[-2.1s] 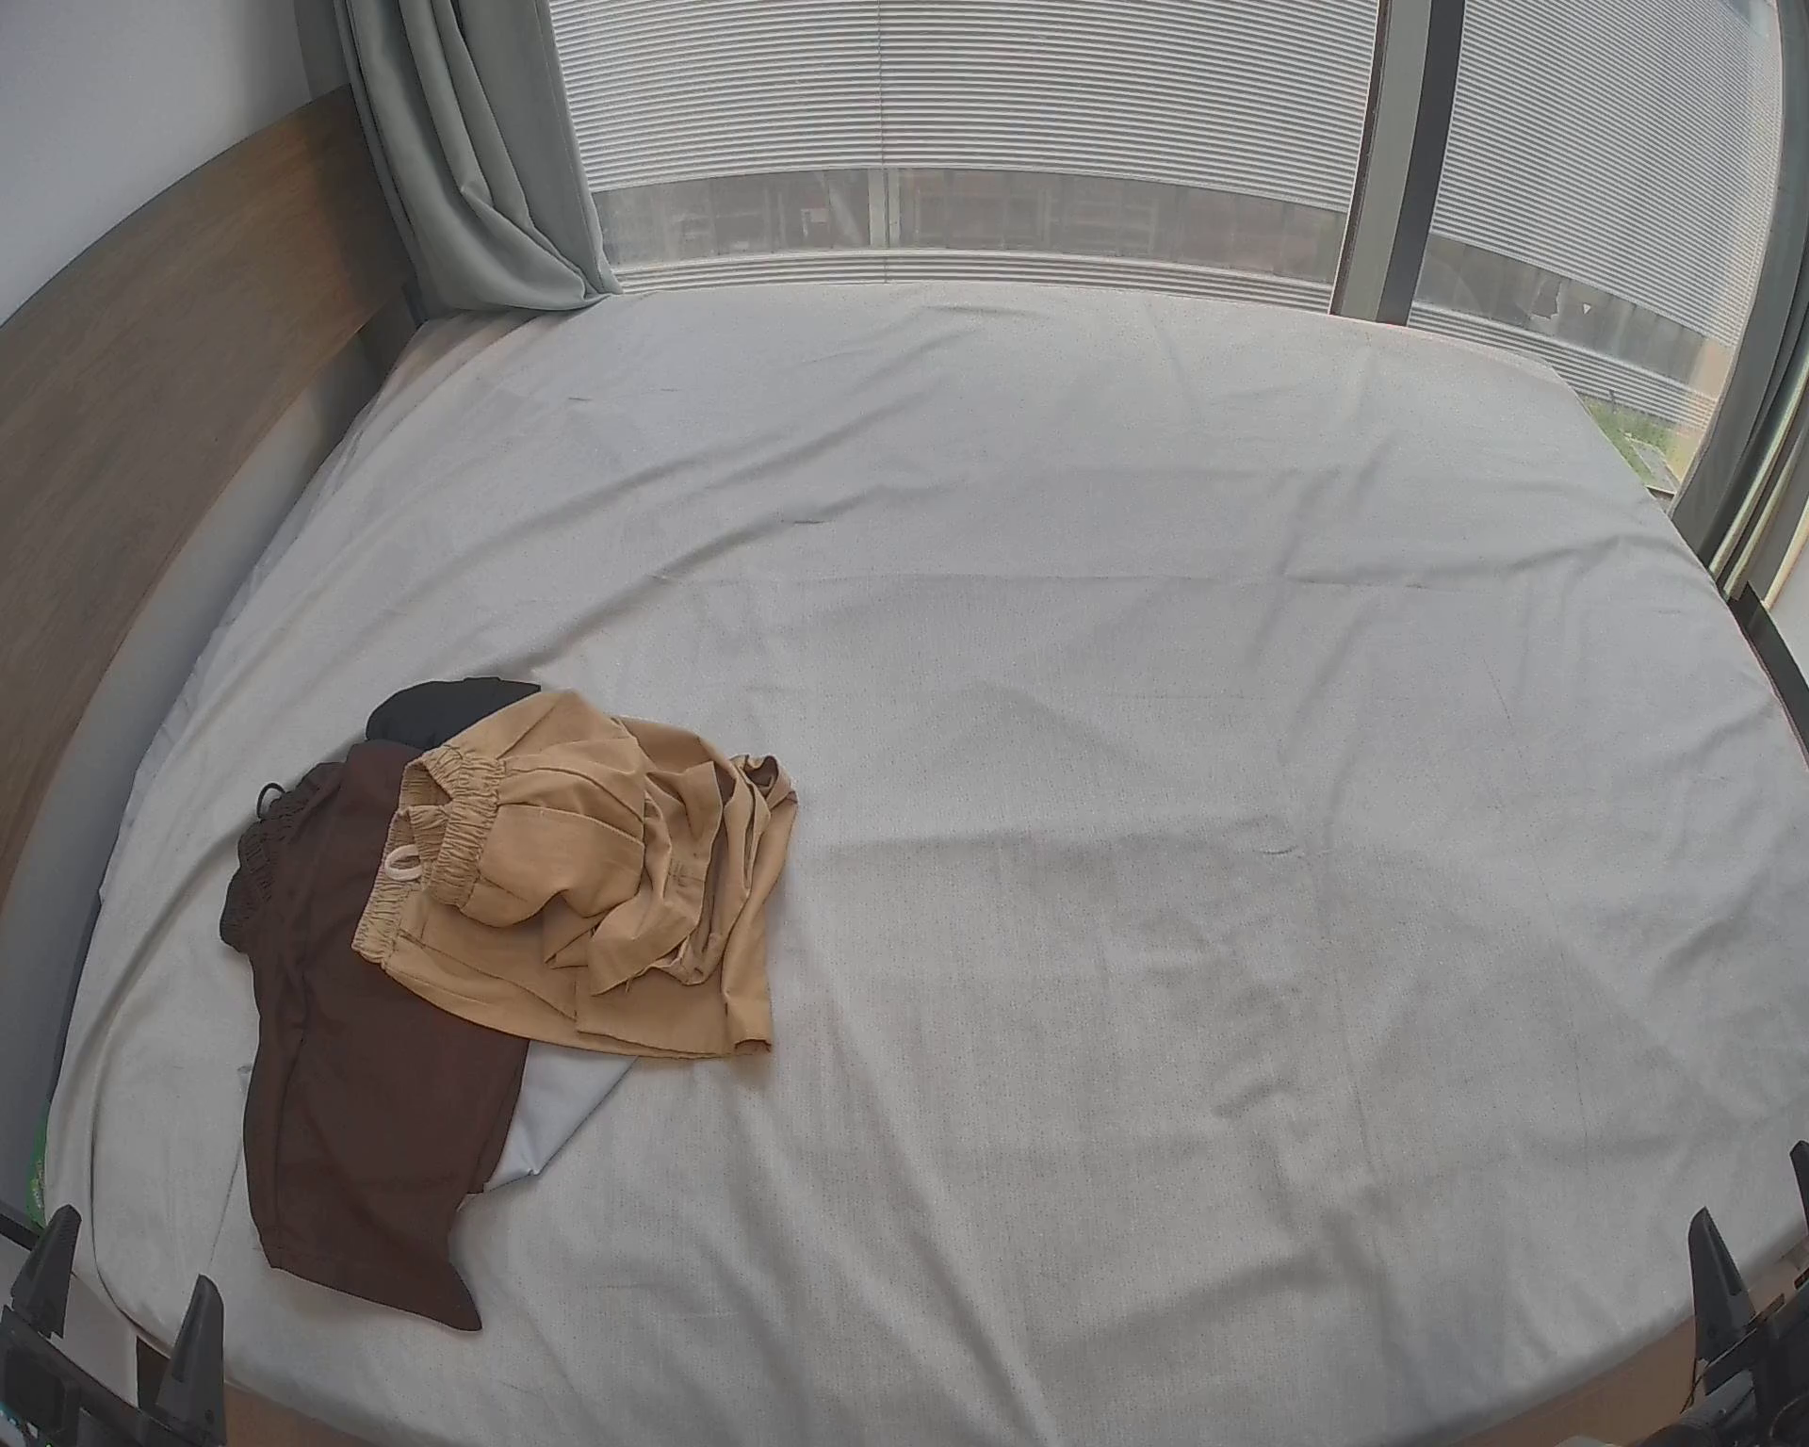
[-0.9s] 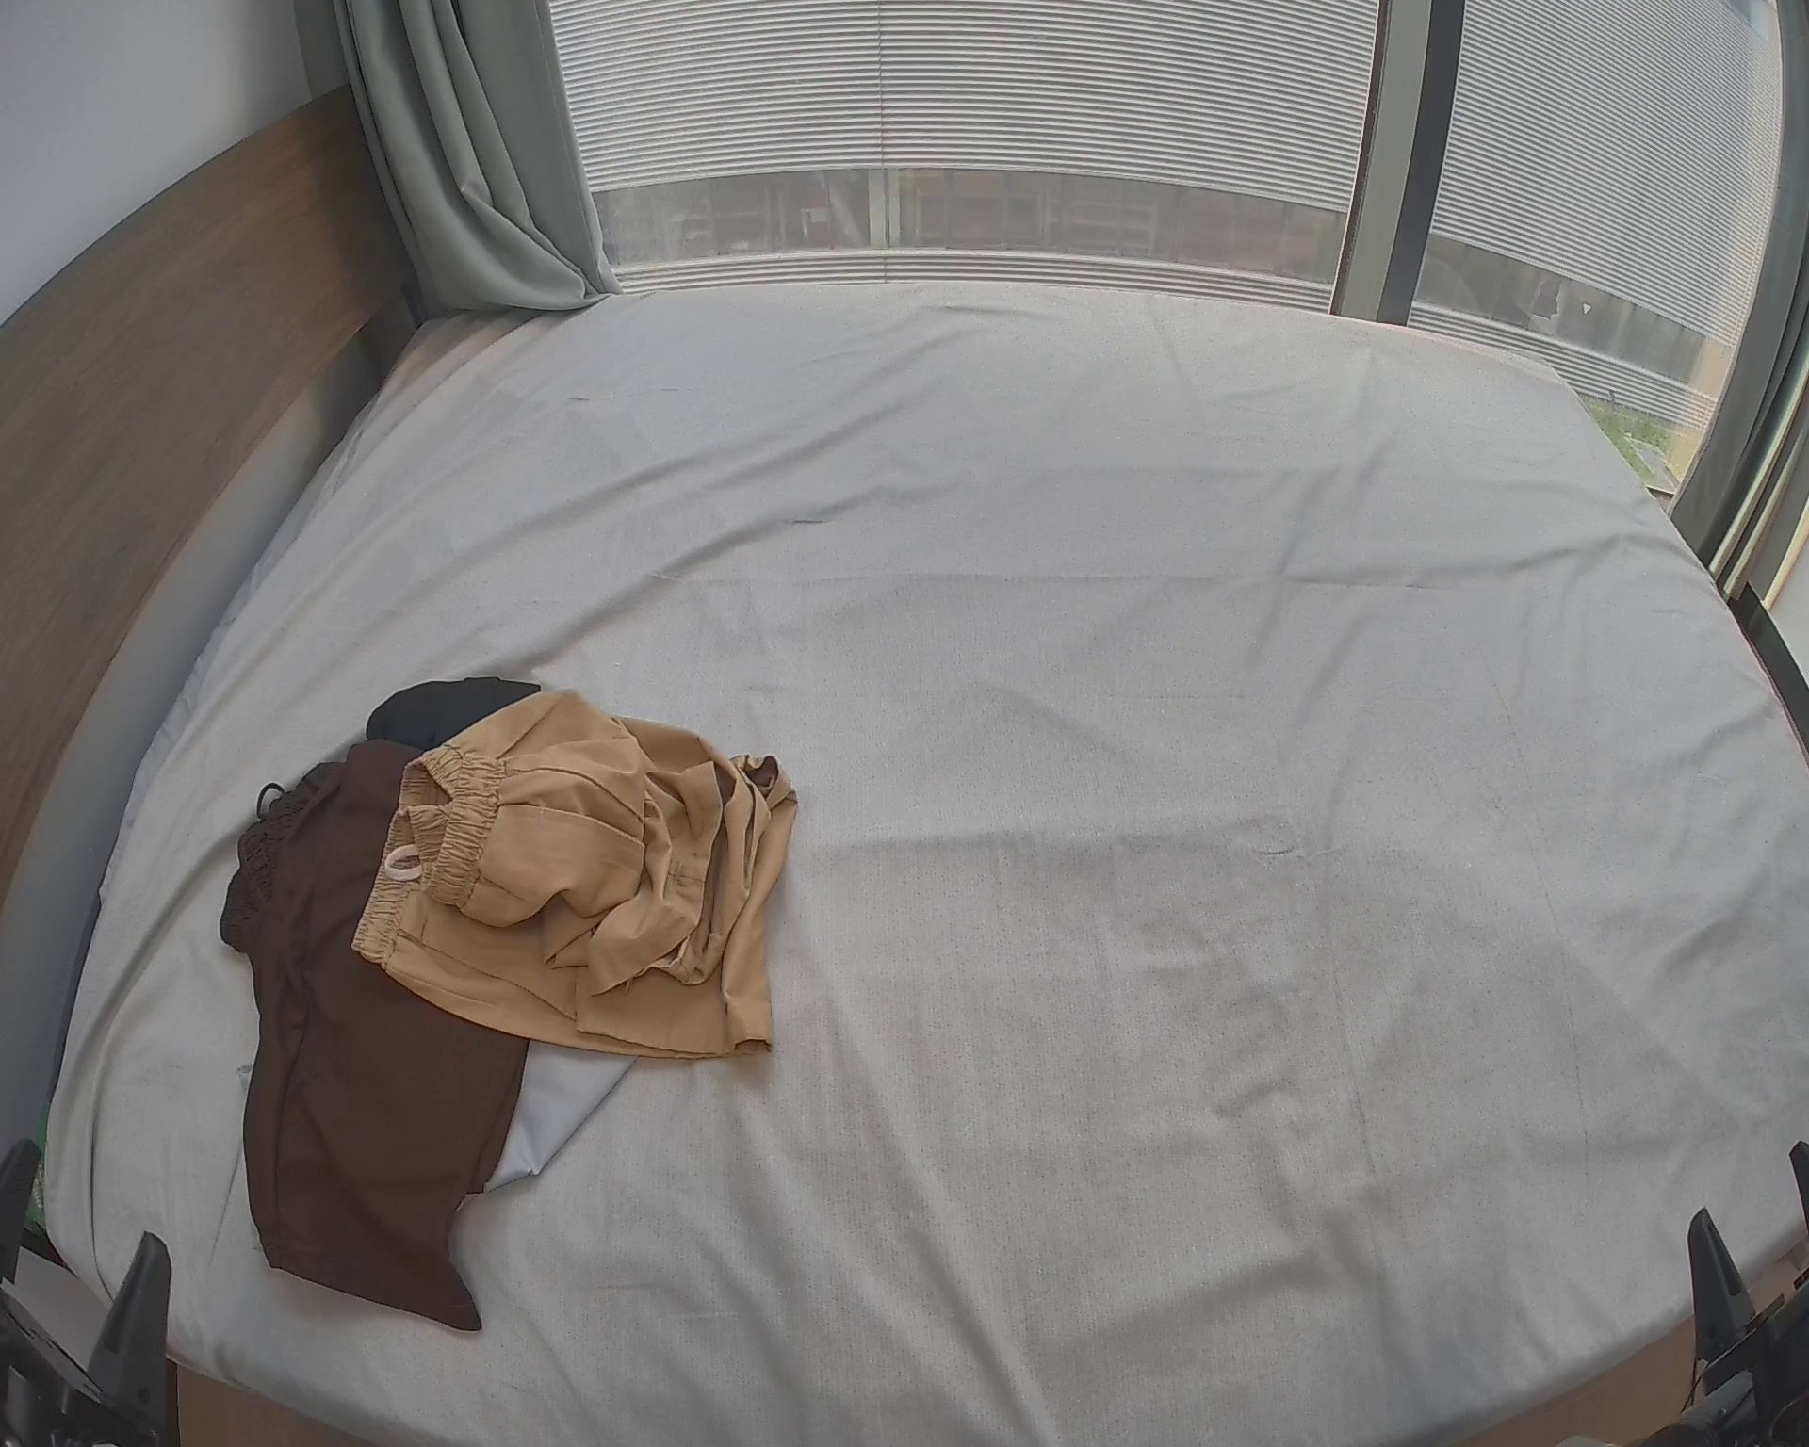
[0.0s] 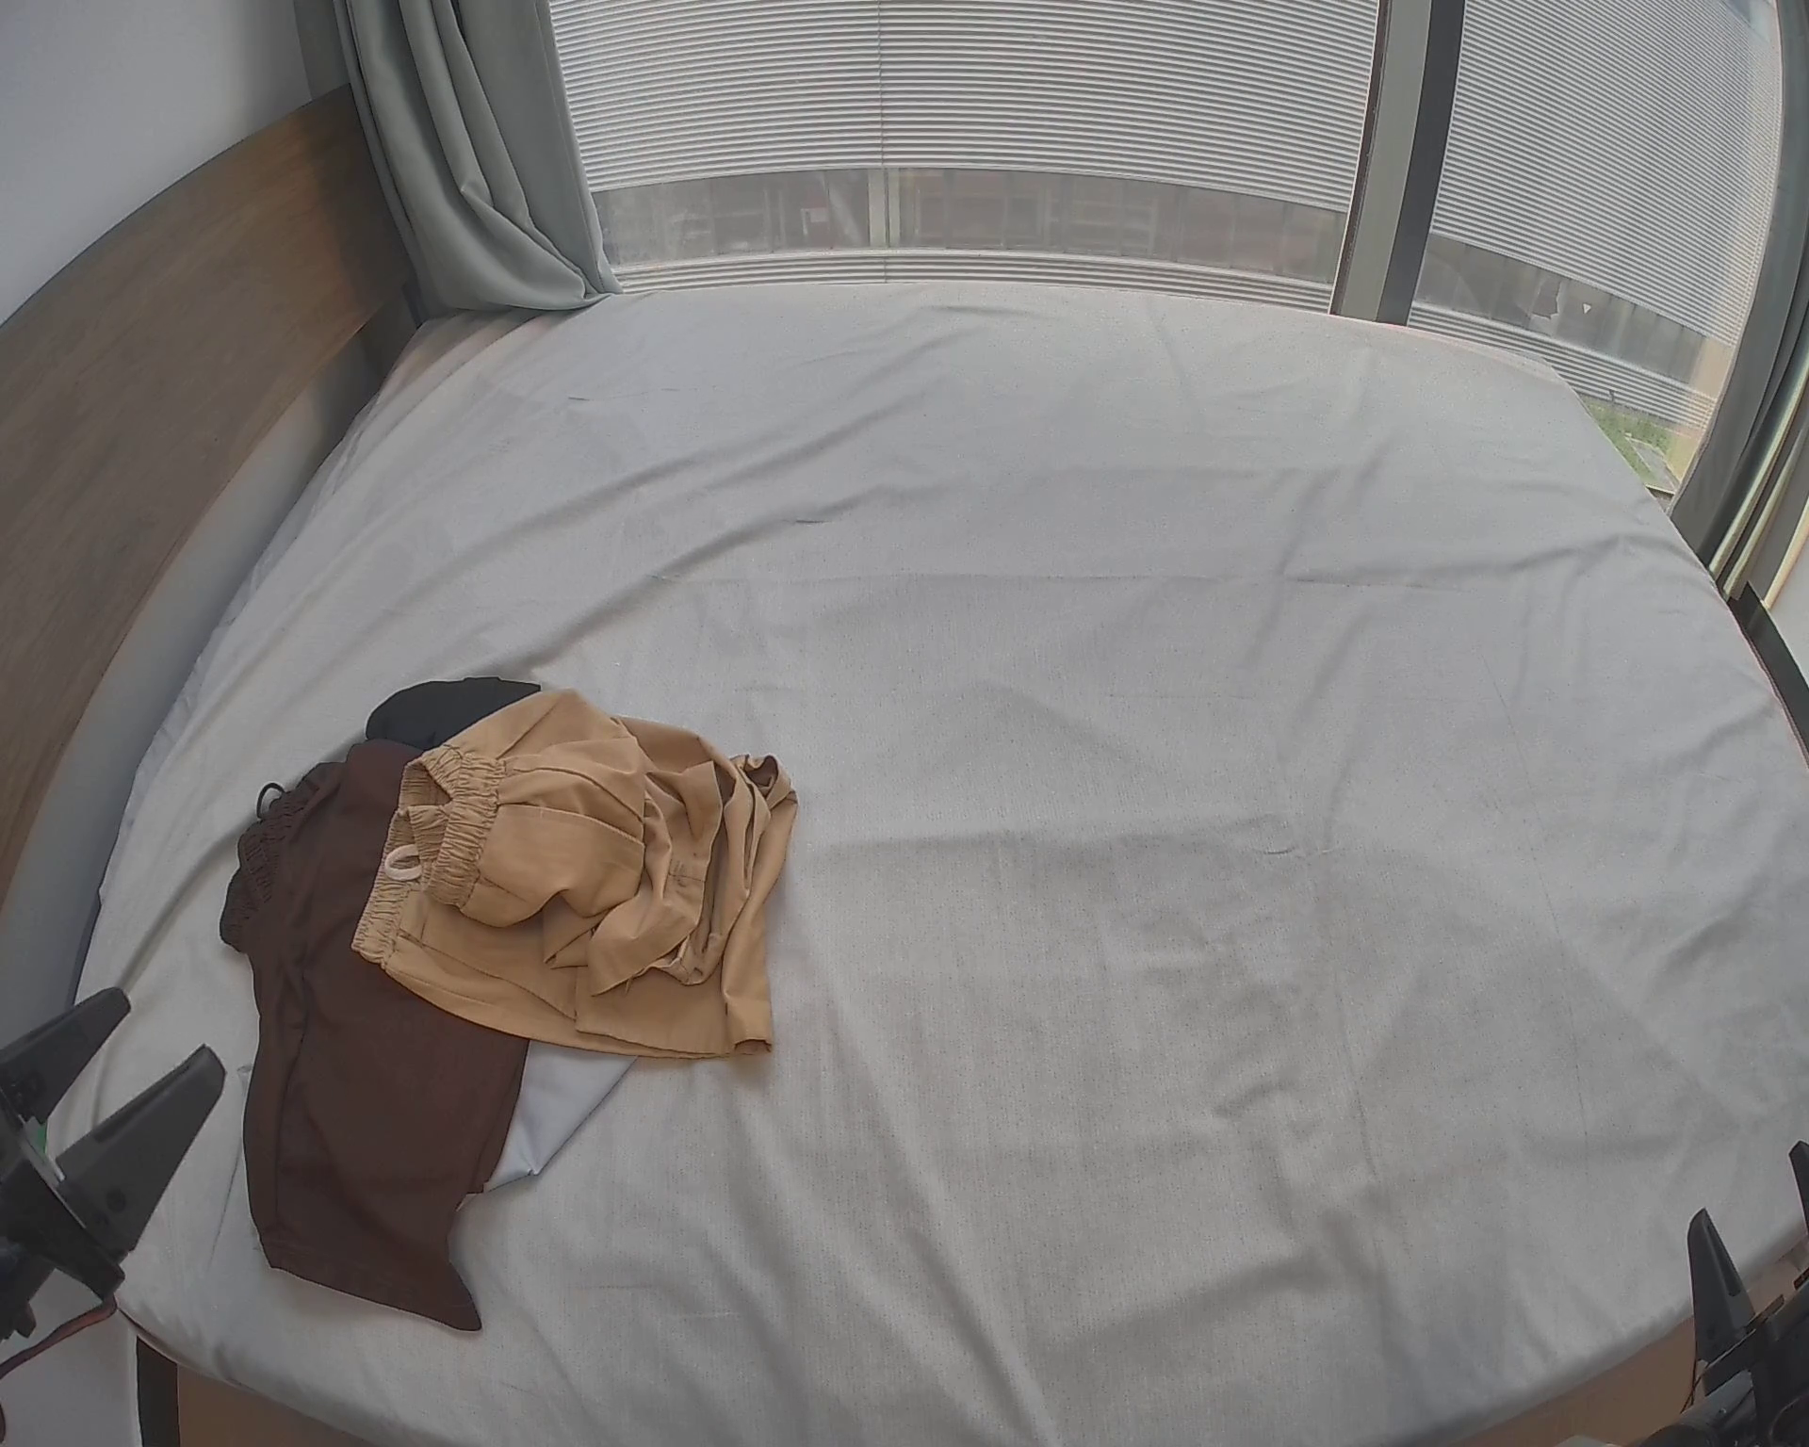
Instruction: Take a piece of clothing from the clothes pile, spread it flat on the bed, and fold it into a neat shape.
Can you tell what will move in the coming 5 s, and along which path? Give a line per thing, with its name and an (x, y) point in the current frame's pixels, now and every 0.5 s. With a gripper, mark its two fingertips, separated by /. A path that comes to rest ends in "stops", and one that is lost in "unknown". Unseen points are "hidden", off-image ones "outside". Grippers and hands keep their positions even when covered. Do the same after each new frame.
robot's left gripper: (126, 1000)/(212, 1063) (240, 952)/(332, 990) (303, 931)/(377, 946) (332, 867)/(407, 860) (366, 822)/(443, 800) (395, 807)/(470, 782) (427, 802)/(501, 777) (475, 811)/(547, 784) (520, 786)/(592, 755) (544, 802)/(604, 778) (555, 815)/(560, 813)

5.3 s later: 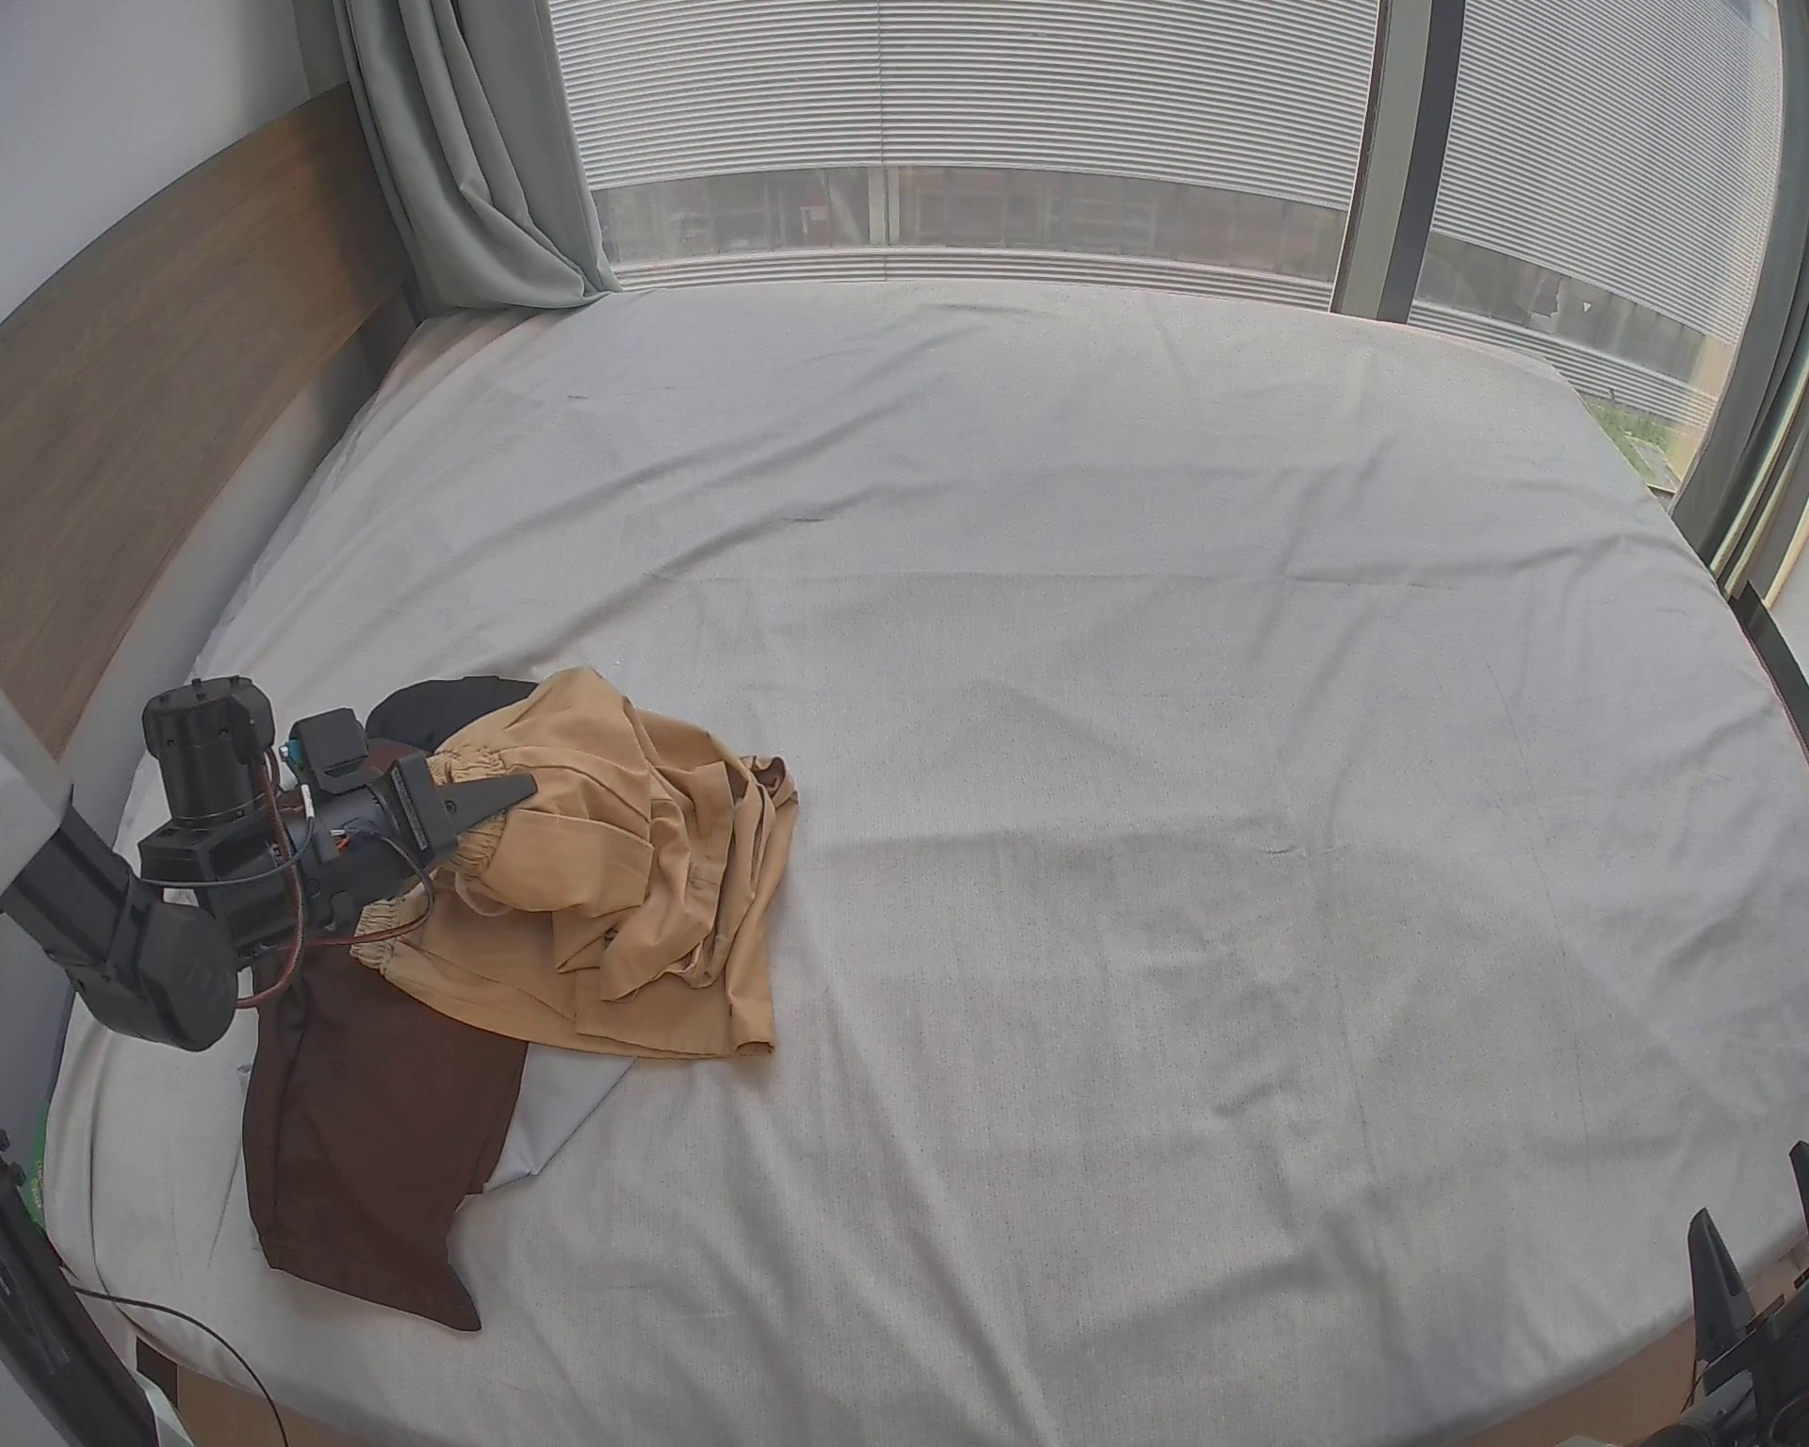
tan drawstring shorts: (591, 873) (594, 873) (596, 873) (602, 876) (619, 882) (674, 895) (730, 907) (940, 962) (1183, 918) (1133, 948) (981, 1014)
robot's left gripper: (530, 792)/(534, 789) (495, 782)/(499, 778) (483, 795)/(486, 791) (500, 799)/(504, 796) (572, 790)/(577, 785) (686, 751)/(693, 744) (790, 763)/(797, 757) (1128, 727)/(1137, 718) (1387, 336)/(1391, 316) (1084, 678)/(1091, 666) (813, 798)/(817, 791)

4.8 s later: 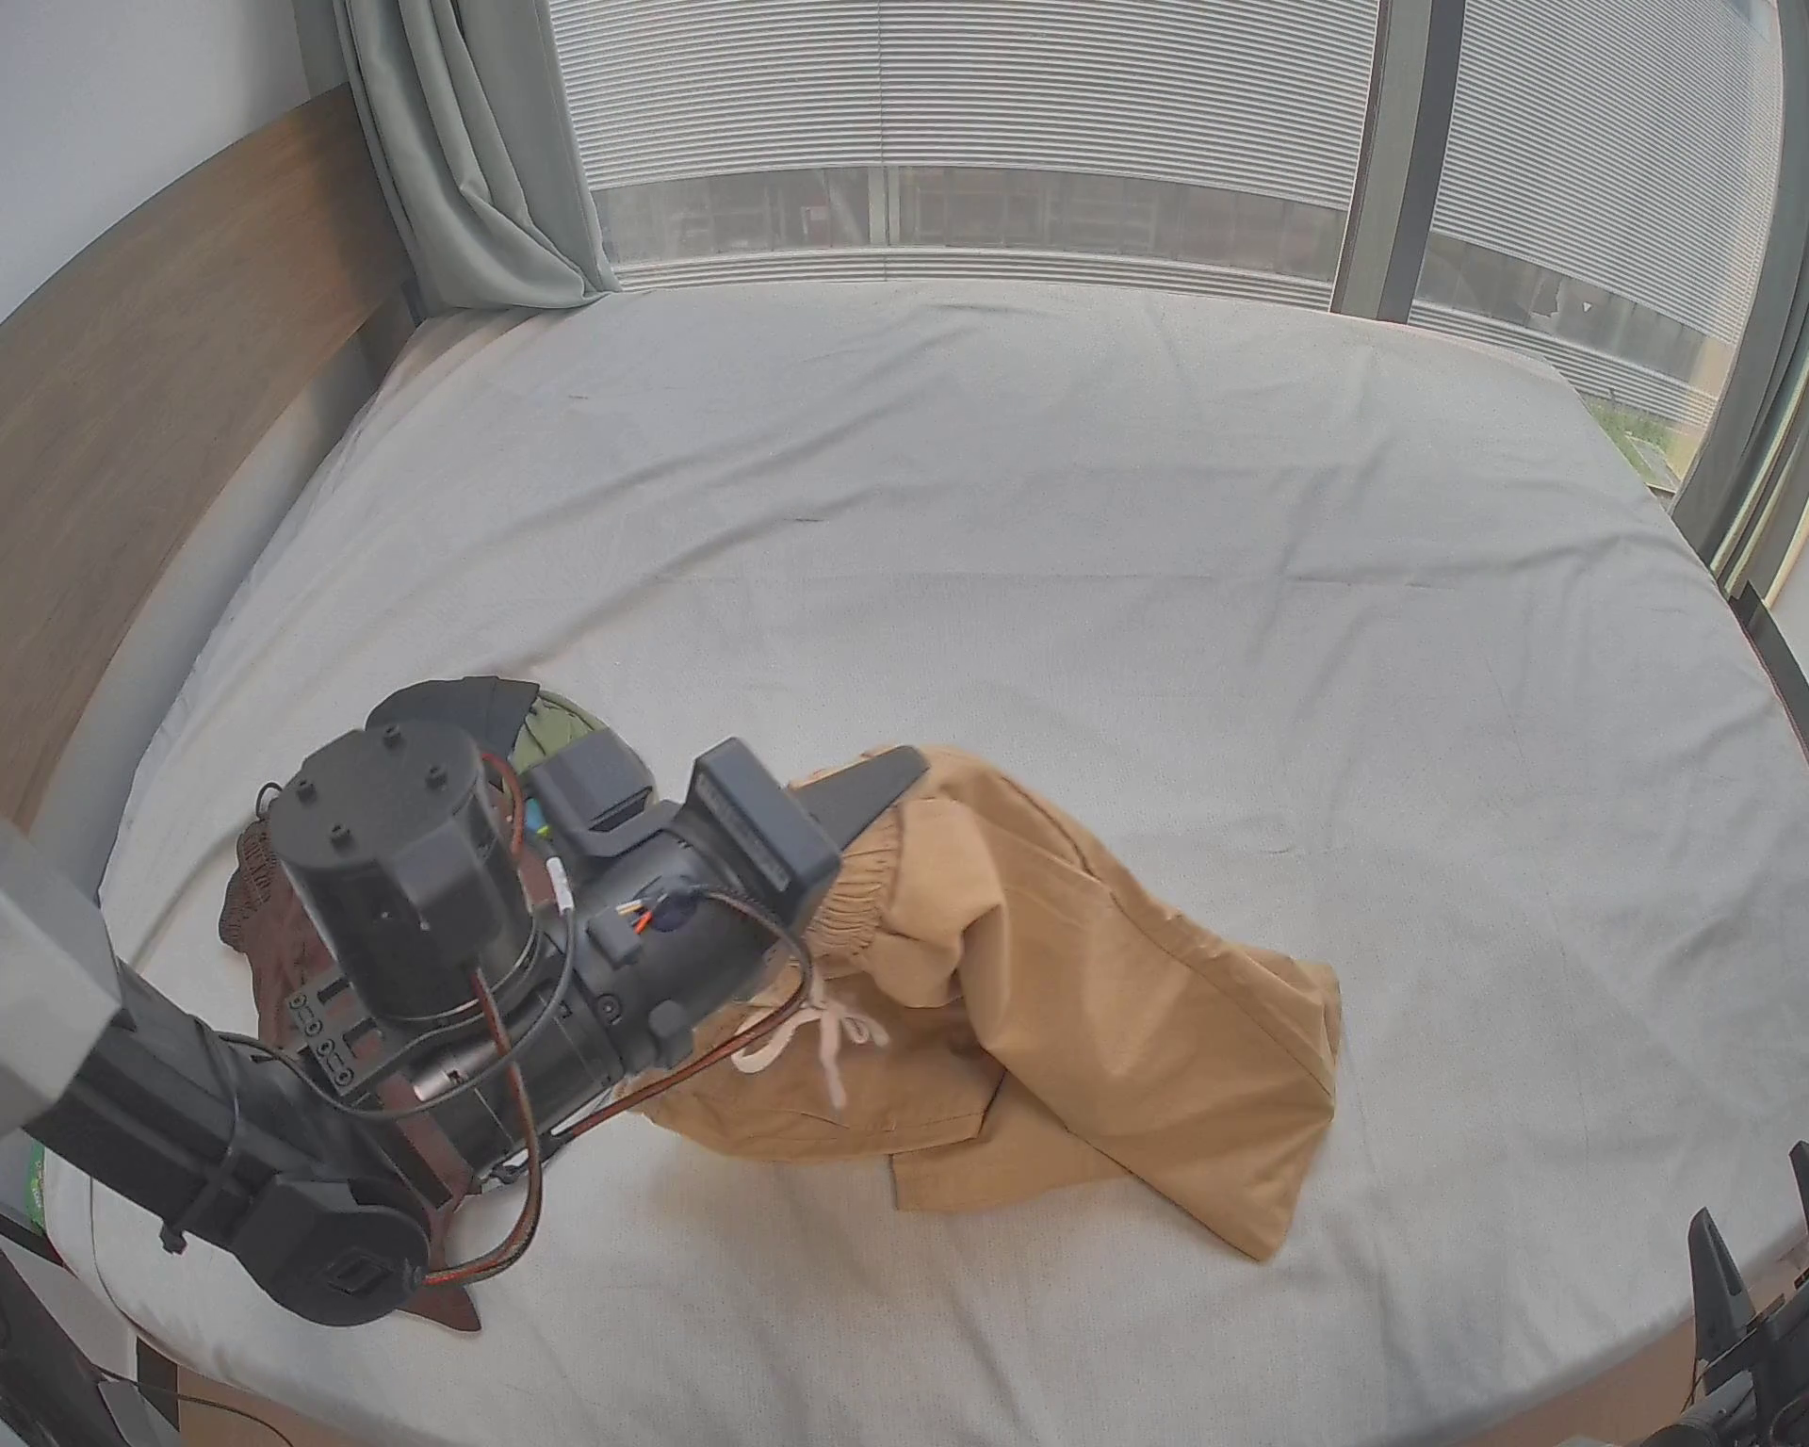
tan drawstring shorts: (986, 1006) (973, 1018) (961, 1020) stops
robot's left gripper: (909, 773)/(914, 765) (712, 820)/(716, 815) (632, 831)/(636, 825) (620, 841)/(624, 835) stops
robot's right gripper: (1703, 1211)/(1797, 1146) (1702, 1212)/(1797, 1146) (1702, 1212)/(1797, 1146) (1702, 1213)/(1797, 1145) (1701, 1213)/(1798, 1144) outside (1729, 1063)/outside (1633, 1081)/(1717, 1012) (1552, 1127)/(1622, 1049) (1466, 1091)/(1530, 1034) (1405, 1063)/(1461, 1041)

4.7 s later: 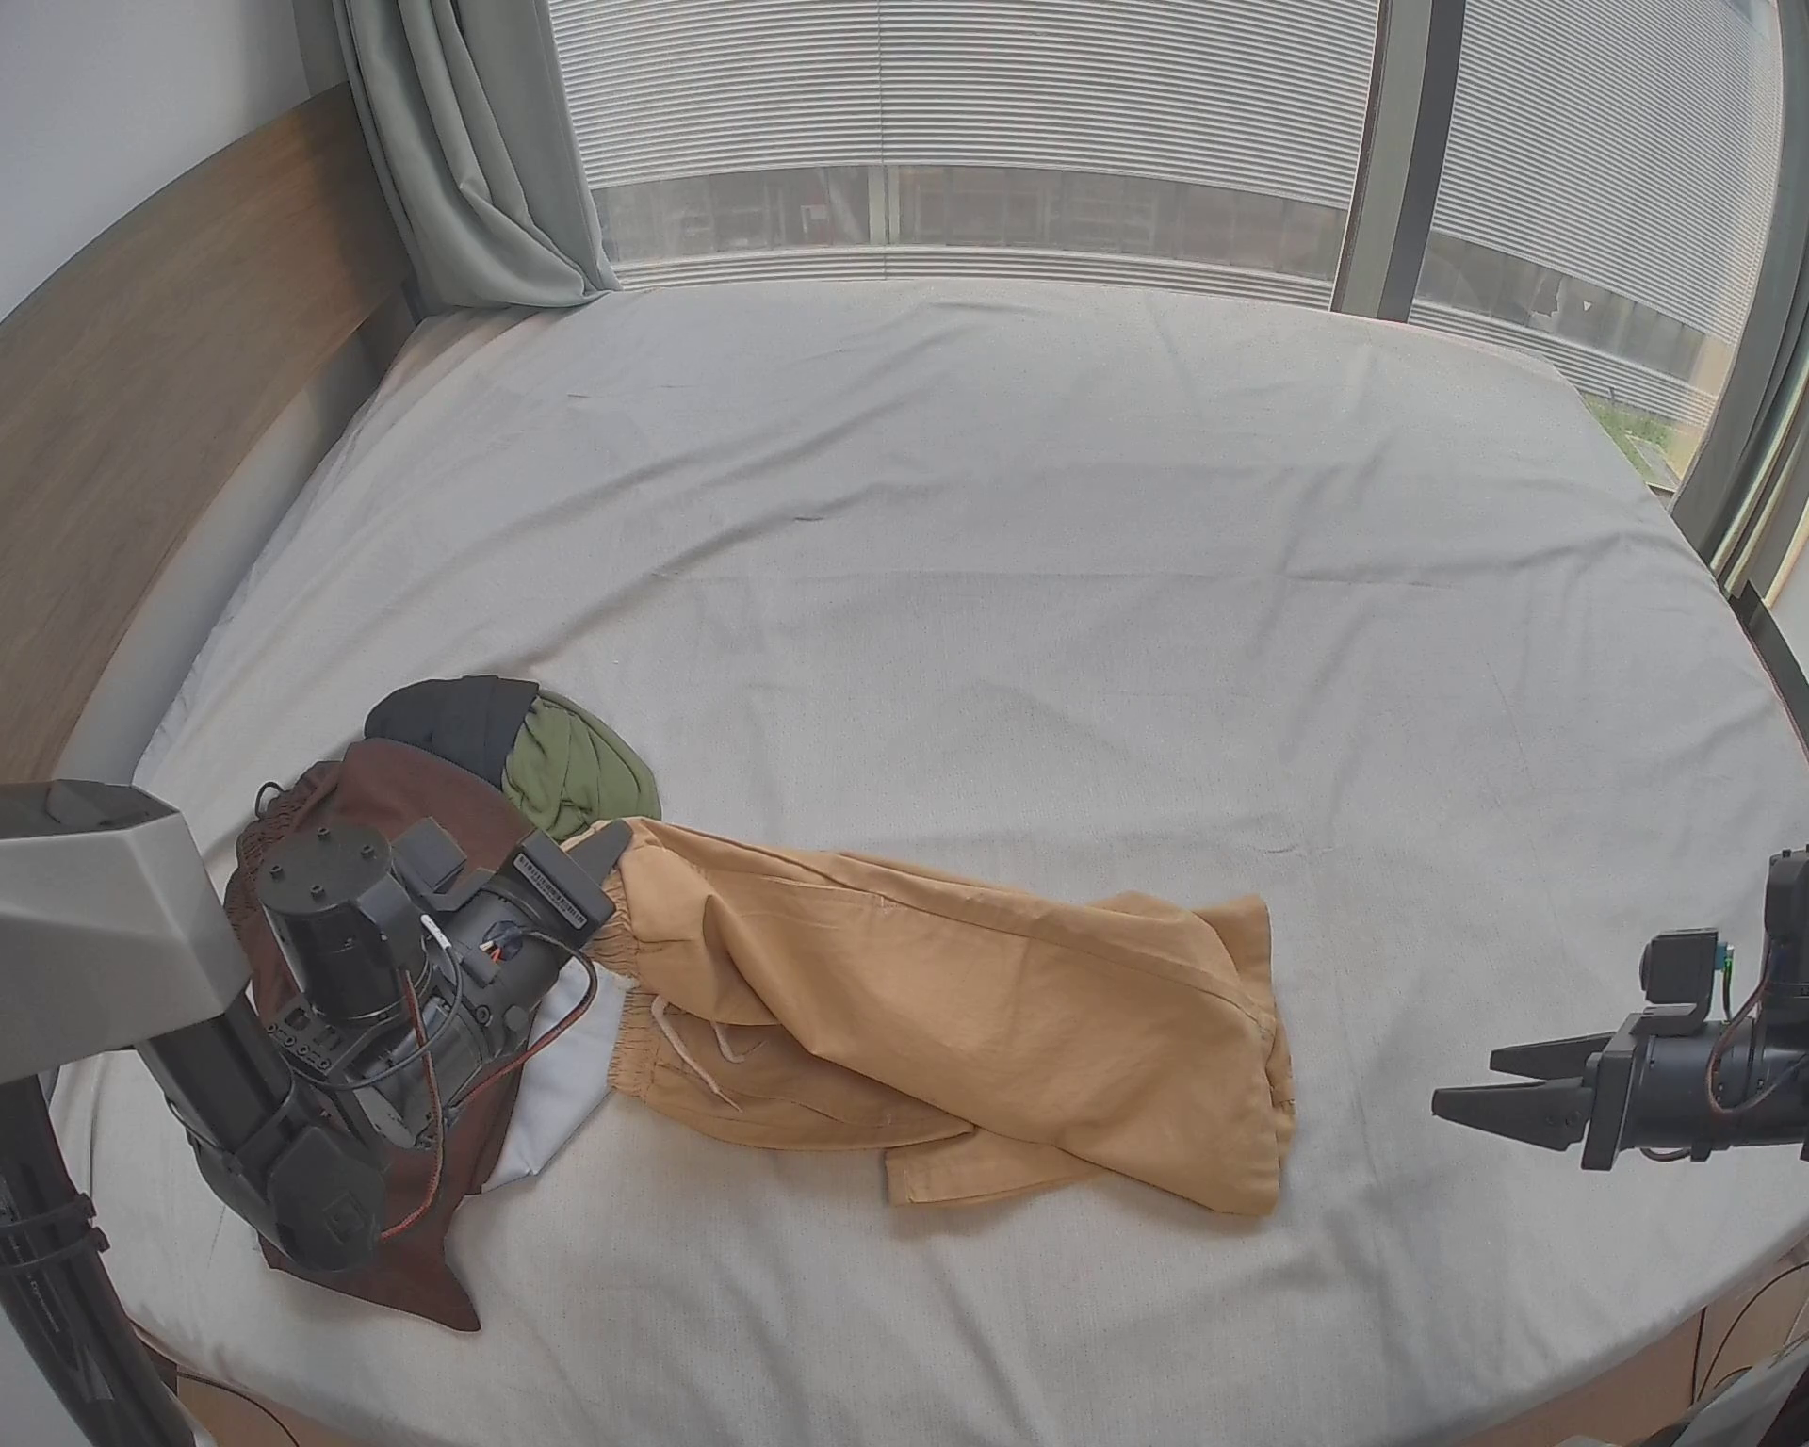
robot's right gripper: (1437, 1095)/(1495, 1053) (1370, 1059)/(1426, 1045) (1306, 1065)/(1367, 1054) (1254, 1087)/(1316, 1086) (1214, 1053)/(1278, 1060) (1175, 1076)/(1238, 1096) (1189, 1027)/(1245, 1052) (1238, 983)/(1283, 1011) (1239, 987)/(1284, 1018) (1225, 985)/(1270, 1016) (1225, 957)/(1266, 985)

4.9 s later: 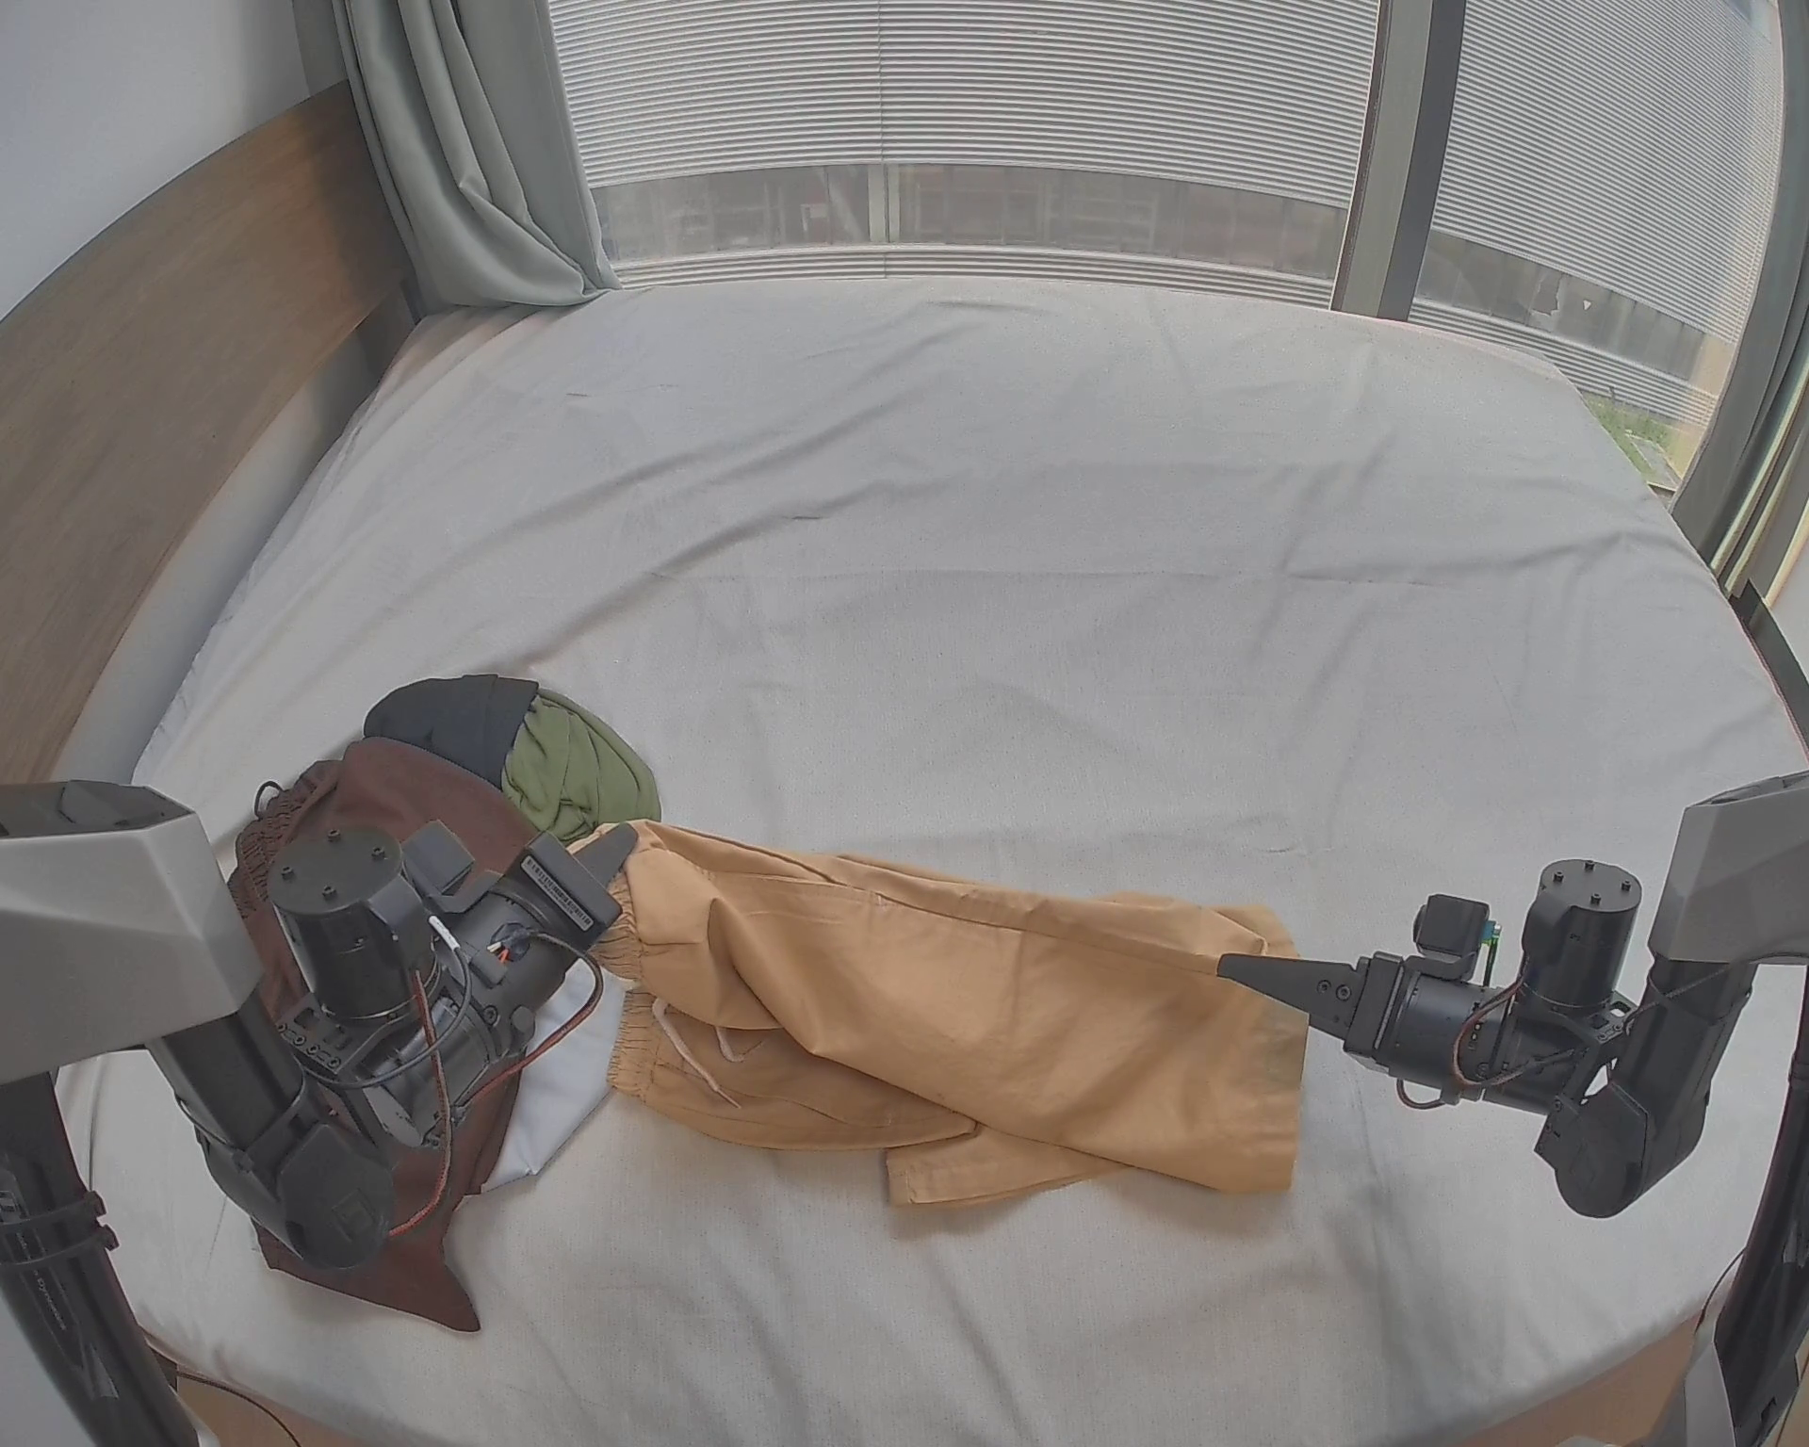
tan drawstring shorts: (958, 1017) (958, 1017) (958, 1016) (956, 1008) (949, 986) (945, 965) (947, 938) (947, 910) (948, 893) (950, 879) (949, 875)
robot's left gripper: (627, 843)/(631, 838) (625, 840)/(629, 835) (625, 840)/(630, 835) (629, 819)/(634, 814) (650, 750)/(654, 746) (583, 796)/(589, 795) (581, 760)/(587, 759) (568, 736)/(574, 737) (544, 711)/(550, 712) (528, 705)/(533, 706) (528, 691)/(533, 691)
robot's right gripper: (1225, 961)/(1267, 990) (1211, 953)/(1254, 982) (1205, 951)/(1240, 975) (1232, 943)/(1234, 945) (1237, 876)/(1239, 877) (1266, 814)/(1266, 815) (1308, 752)/(1309, 753) (1343, 693)/(1343, 694) (1402, 640)/(1403, 642) (1423, 633)/(1424, 635) (1419, 629)/(1419, 631)

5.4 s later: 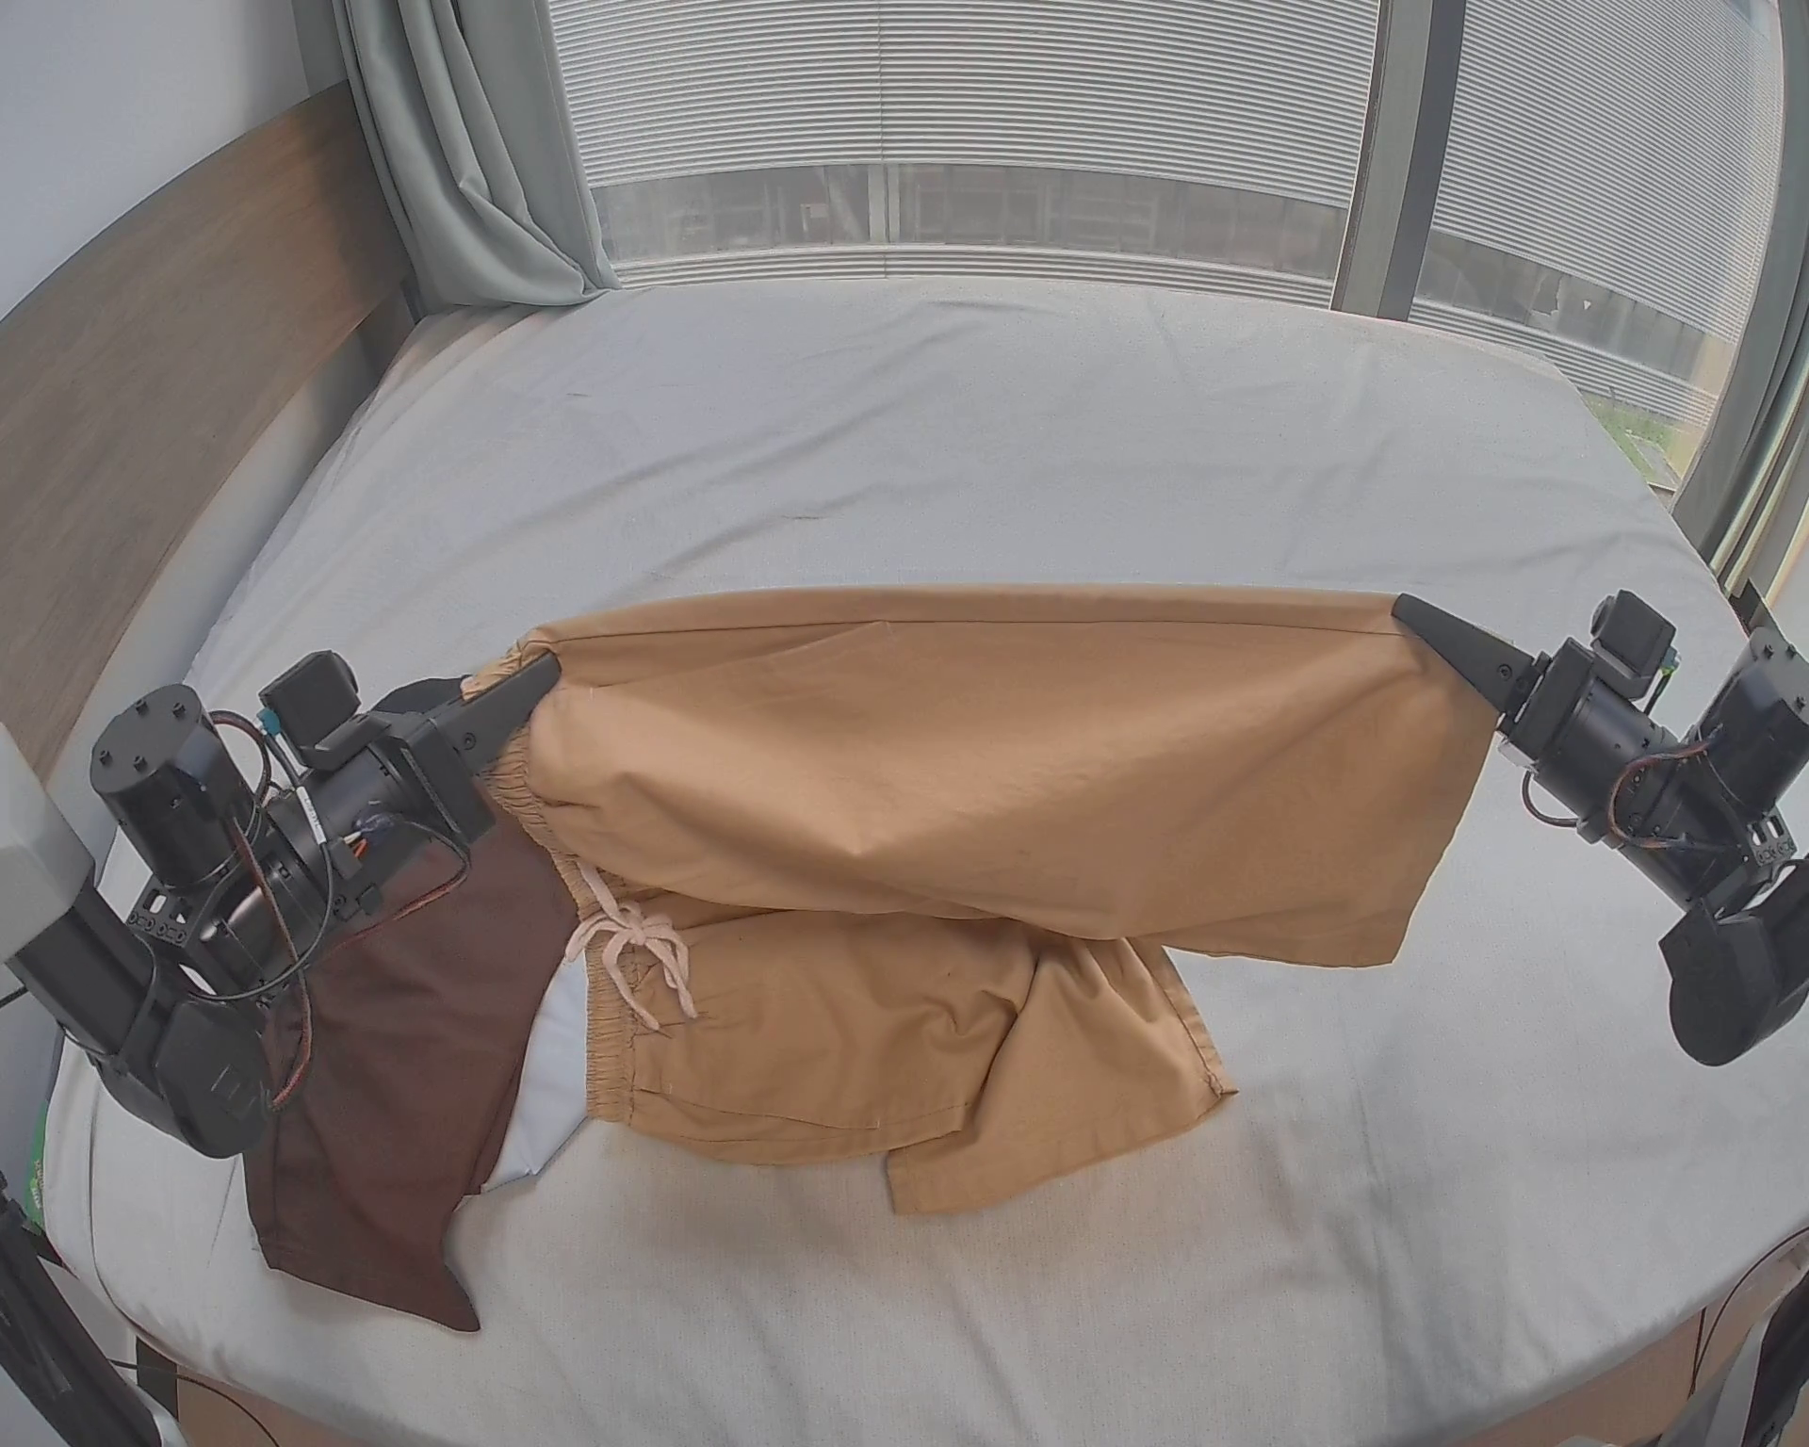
tan drawstring shorts: (947, 859) (936, 853) (925, 863) (918, 864) (905, 862) (899, 896) stops
robot's left gripper: (543, 669)/(548, 669) (572, 653)/(577, 653) (592, 646)/(597, 645) (599, 646)/(604, 643) (582, 634)/(600, 620) (574, 690)/(634, 638) (547, 750)/(609, 697) (493, 795)/(556, 786) (474, 868)/(564, 913) (487, 928)/(577, 974) (488, 934)/(577, 980)
robot's right gripper: (1405, 600)/(1405, 602) (1339, 589)/(1341, 591) (1295, 605)/(1296, 606) (1272, 597)/(1274, 598) (1254, 558)/(1259, 563) (1247, 615)/(1280, 645) (1258, 716)/(1297, 744) (1301, 828)/(1345, 833) (1291, 865)/(1339, 863) (1256, 976)/(1310, 975) (1221, 1048)/(1280, 1052)

